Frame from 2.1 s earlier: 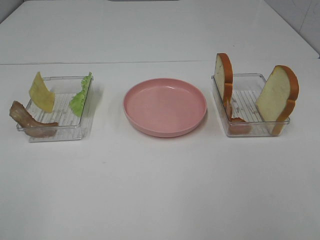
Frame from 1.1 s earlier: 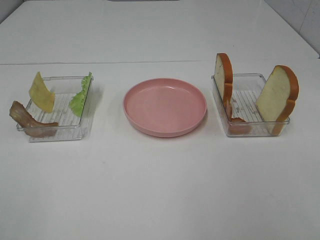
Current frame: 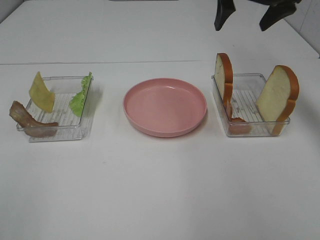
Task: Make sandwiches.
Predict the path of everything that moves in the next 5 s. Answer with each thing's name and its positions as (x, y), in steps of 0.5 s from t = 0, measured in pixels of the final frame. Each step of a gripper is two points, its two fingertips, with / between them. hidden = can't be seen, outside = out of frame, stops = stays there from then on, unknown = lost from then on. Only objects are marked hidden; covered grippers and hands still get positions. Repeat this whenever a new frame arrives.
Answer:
white bread slice: (224, 80) (225, 81) (227, 82) (228, 83) (228, 66) (217, 39) (178, 52) (153, 81) (154, 99) (162, 101) (167, 106)
right gripper: (217, 31)/(262, 31) (218, 51)/(251, 50) (218, 71)/(240, 69) (219, 83)/(233, 80) (221, 63)/(235, 60) (211, 32)/(225, 30) (173, 44)/(186, 45) (150, 74)/(162, 76) (151, 92)/(164, 94) (150, 96)/(184, 101) (176, 72)/(211, 72)

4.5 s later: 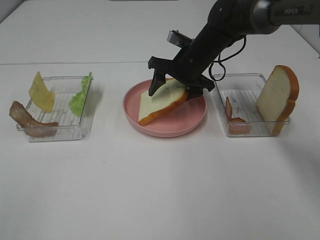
white bread slice: (162, 101) (167, 106) (169, 109) stops
right gripper: (150, 96)/(184, 101) (176, 72)/(211, 72) (223, 40)/(260, 39) (270, 14)/(310, 16) outside outside outside outside outside outside outside

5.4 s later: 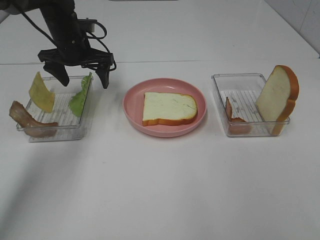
green lettuce leaf: (81, 96) (80, 96) (80, 94) (94, 77) (146, 53) (186, 84) (195, 93) (178, 104) (169, 104) stops
left gripper: (66, 86)/(106, 89) (76, 88)/(96, 90) (85, 86)/(88, 87) (94, 69)/(97, 69) (141, 45)/(144, 44) (183, 78)/(187, 76) (195, 88)/(198, 85) (165, 101)/(169, 100) (159, 101)/(163, 100) (98, 61)/(138, 68) (46, 23)/(90, 30)

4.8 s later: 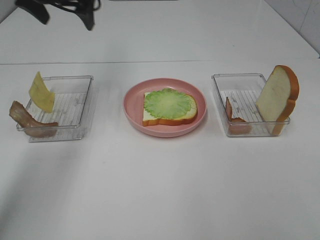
right gripper: outside outside outside outside outside outside outside outside outside (221, 92)/(261, 88) (213, 108)/(246, 103)

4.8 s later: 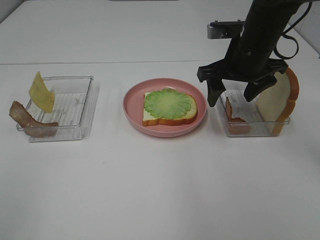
reddish bacon strip: (235, 119) (235, 119) (235, 119) (237, 120) (237, 116) (194, 79) (156, 83) (135, 93) (151, 96) (164, 98) (167, 100)
right gripper: (211, 106)/(247, 101) (214, 111)/(243, 106) (217, 116)/(239, 110) (226, 115)/(233, 113) (230, 113)/(234, 110) (201, 70)/(205, 70) (157, 67)/(160, 69) (136, 82)/(139, 84) (160, 89)/(163, 90) (177, 91)/(179, 91) (168, 93)/(190, 90)

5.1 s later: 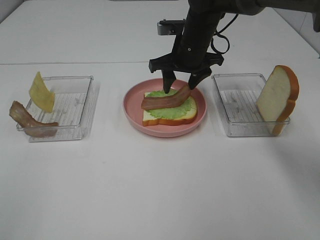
right gripper: (166, 93)/(191, 89) (177, 70)/(214, 65) (183, 56)/(228, 50) outside outside outside outside outside outside outside outside

